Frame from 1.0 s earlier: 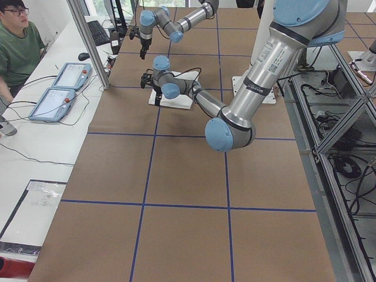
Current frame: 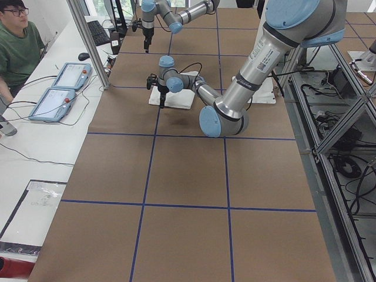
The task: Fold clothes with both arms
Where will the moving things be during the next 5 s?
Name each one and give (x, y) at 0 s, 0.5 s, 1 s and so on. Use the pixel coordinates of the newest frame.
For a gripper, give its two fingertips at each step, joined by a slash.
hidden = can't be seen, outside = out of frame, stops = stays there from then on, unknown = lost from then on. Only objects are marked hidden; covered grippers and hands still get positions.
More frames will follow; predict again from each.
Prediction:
robot's left gripper: (162, 108)/(163, 98) (160, 108)/(161, 98) (148, 107)/(149, 97) (134, 106)/(138, 96) (127, 115)/(136, 105) (131, 150)/(142, 136) (156, 181)/(164, 163) (176, 206)/(182, 186) (179, 208)/(183, 186) (176, 204)/(180, 182) (174, 200)/(179, 179)
robot's right gripper: (147, 52)/(150, 45) (147, 52)/(150, 45) (148, 52)/(151, 45) (152, 40)/(152, 34) (163, 18)/(160, 11) (183, 6)/(180, 1) (192, 5)/(190, 0) (193, 5)/outside stops

